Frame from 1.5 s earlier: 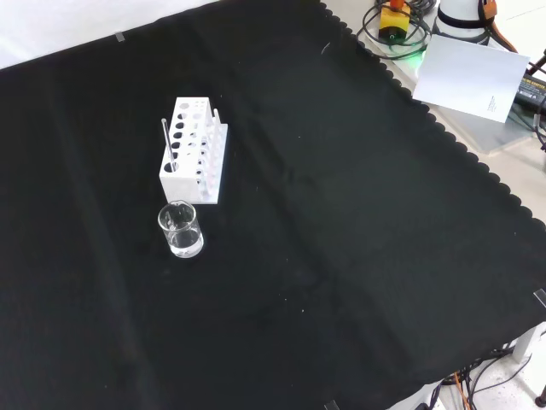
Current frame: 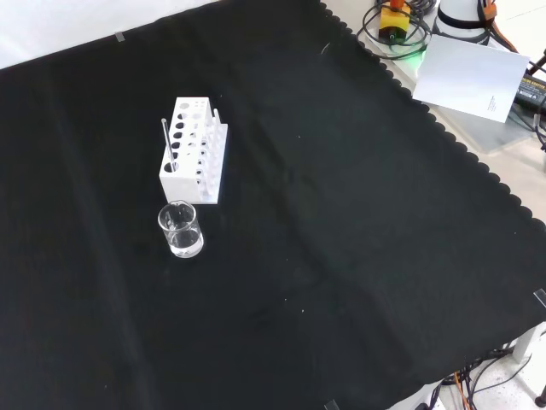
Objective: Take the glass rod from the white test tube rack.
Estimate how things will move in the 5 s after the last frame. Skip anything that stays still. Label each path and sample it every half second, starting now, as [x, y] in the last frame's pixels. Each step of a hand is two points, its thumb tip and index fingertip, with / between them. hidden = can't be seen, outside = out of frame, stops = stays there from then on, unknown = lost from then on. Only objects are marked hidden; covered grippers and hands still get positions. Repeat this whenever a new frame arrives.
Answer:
white robot hand: outside outside outside [237, 46]/[164, 33] [209, 86]/[136, 80] [195, 99]/[125, 95] [184, 105]/[118, 102] [176, 110]/[114, 109] [177, 116]/[125, 115] [179, 121]/[137, 122] [179, 127]/[145, 126]

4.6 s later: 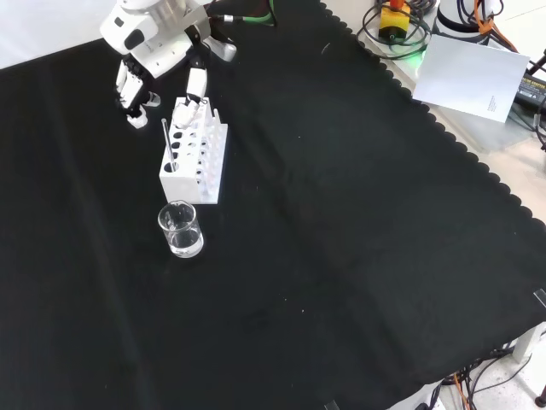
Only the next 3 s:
thin glass rod: [171, 158] [171, 158] [171, 158] [173, 157] [172, 150] [171, 138] [170, 125]
white robot hand: [179, 122]/[139, 123] [179, 128]/[146, 127] [180, 134]/[152, 132] [178, 135]/[159, 134] [175, 124]/[162, 123] [175, 106]/[162, 107] [174, 89]/[161, 90]

